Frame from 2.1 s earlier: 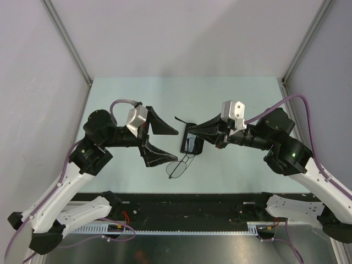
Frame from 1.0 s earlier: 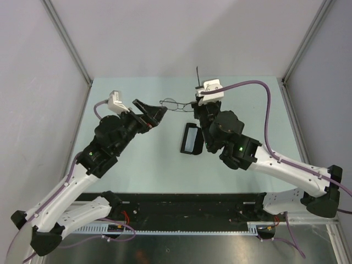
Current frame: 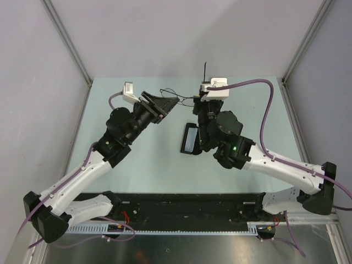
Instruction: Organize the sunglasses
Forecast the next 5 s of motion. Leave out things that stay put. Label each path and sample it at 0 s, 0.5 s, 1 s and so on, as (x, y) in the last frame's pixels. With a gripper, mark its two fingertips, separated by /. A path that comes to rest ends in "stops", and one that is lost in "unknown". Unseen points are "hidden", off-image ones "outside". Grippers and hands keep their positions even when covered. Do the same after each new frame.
wire-framed glasses: (181, 96) (177, 97) (176, 96) (173, 94) (169, 94) (169, 99) (175, 103) (181, 109) (183, 112) stops
robot's left gripper: (174, 103)/(178, 98) (176, 102)/(178, 99) (175, 100)/(176, 99) (173, 98)/(173, 97) (168, 96)/(168, 96) (164, 99)/(164, 99) (171, 102)/(171, 102) (180, 108)/(180, 108) (182, 112)/(182, 112) stops
robot's right gripper: (202, 85)/(202, 85) (199, 86)/(199, 86) (197, 88)/(197, 88) (193, 90)/(193, 90) (178, 95)/(196, 93) (198, 93)/(221, 86) (205, 120)/(217, 108) (200, 128)/(201, 127) (195, 138)/(195, 138) (195, 139)/(195, 139) (186, 143)/(186, 143)

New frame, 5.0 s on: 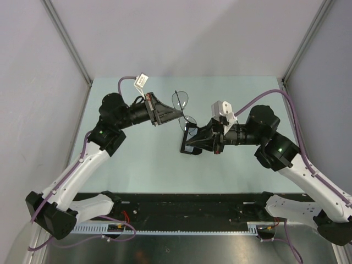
wire-framed glasses: (184, 113) (182, 117) (182, 119) (181, 121) (176, 121) (168, 122) (165, 122) (164, 122) (163, 121) (160, 122) (159, 122)
robot's left gripper: (182, 113)/(182, 113) (182, 118)/(182, 118) (180, 121)/(180, 121) (180, 121)/(180, 121) (174, 121)/(174, 121) (166, 124)/(166, 124) (162, 124)/(162, 124) (163, 122)/(163, 122) (163, 123)/(163, 123) (160, 124)/(160, 124) (159, 124)/(159, 124)
robot's right gripper: (186, 142)/(186, 142) (176, 132)/(176, 132) (177, 127)/(177, 127) (195, 112)/(200, 107) (201, 108)/(209, 106) (172, 126)/(181, 122) (172, 125)/(181, 121) (165, 125)/(174, 120) (163, 122)/(169, 119) (161, 121)/(166, 119) (161, 122)/(165, 120)

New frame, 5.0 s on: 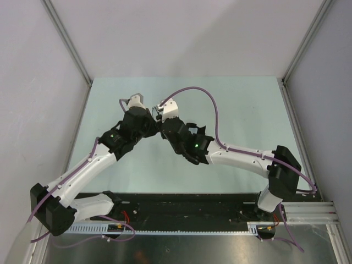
wire-framed glasses: (159, 122) (161, 122) (163, 119) (164, 118) (165, 118) (165, 118) (166, 117) (167, 116) (172, 112) (183, 101) (182, 109)
robot's left gripper: (159, 124)/(159, 124) (158, 124)/(158, 124) (163, 121)/(163, 121) (164, 120)/(164, 120) (165, 120)/(165, 120) (164, 120)/(164, 120) (164, 119)/(164, 119) (162, 120)/(167, 118) (153, 118)/(167, 112) (150, 110)/(164, 110) (160, 108)/(170, 116)
robot's right gripper: (161, 122)/(165, 120) (159, 122)/(165, 120) (164, 125)/(170, 122) (167, 126)/(171, 125) (168, 123)/(172, 122) (168, 123)/(171, 122) (168, 122)/(169, 121) (169, 121)/(169, 121) (173, 116)/(173, 116) (183, 108)/(183, 108) (182, 117)/(182, 117)

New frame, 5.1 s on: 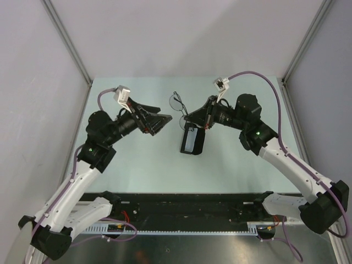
wire-framed glasses: (181, 111) (201, 128) (197, 131) (194, 137) (192, 138) stops
robot's left gripper: (160, 108)/(171, 115) (162, 131)/(173, 127) (167, 141)/(173, 137) (171, 143)/(177, 140) (173, 142)/(179, 139) stops
robot's right gripper: (185, 117)/(185, 117) (202, 133)/(202, 133) (199, 136)/(199, 136) (196, 142)/(196, 142) (193, 140)/(193, 140) (192, 141)/(192, 141) (191, 142)/(191, 142) (190, 140)/(194, 142) (187, 131)/(192, 132) (184, 133)/(190, 134) (186, 136)/(190, 137)

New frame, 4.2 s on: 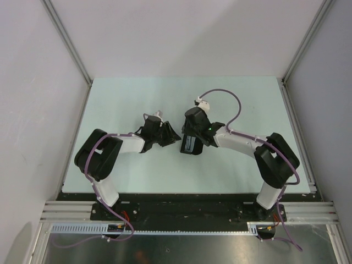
robot's right gripper: (183, 128)/(188, 129) (185, 136)/(190, 137) (186, 135)/(190, 136) (189, 137)/(191, 137) (190, 135)/(193, 135) (196, 137)/(199, 138) (196, 139)/(199, 140) (195, 136)/(196, 136) stops

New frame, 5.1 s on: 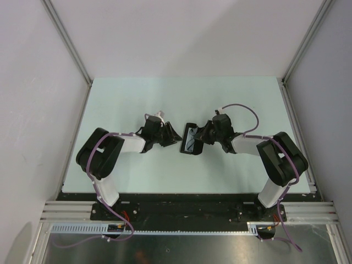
robot's left gripper: (177, 142)/(182, 139) (177, 142)/(181, 139) (177, 142)/(181, 139) (177, 142)/(181, 139) (177, 142)/(181, 139) (177, 142)/(181, 139) (177, 142)/(181, 139) (177, 142)/(181, 139) (177, 142)/(181, 139) (173, 143)/(178, 140) (163, 141)/(171, 138)
robot's right gripper: (195, 137)/(195, 137) (193, 133)/(193, 133) (191, 137)/(191, 137) (191, 138)/(191, 138) (189, 136)/(194, 139) (195, 129)/(201, 132) (211, 137)/(217, 139) (202, 140)/(208, 142) (193, 140)/(199, 141) (189, 138)/(195, 139) (185, 137)/(194, 138)

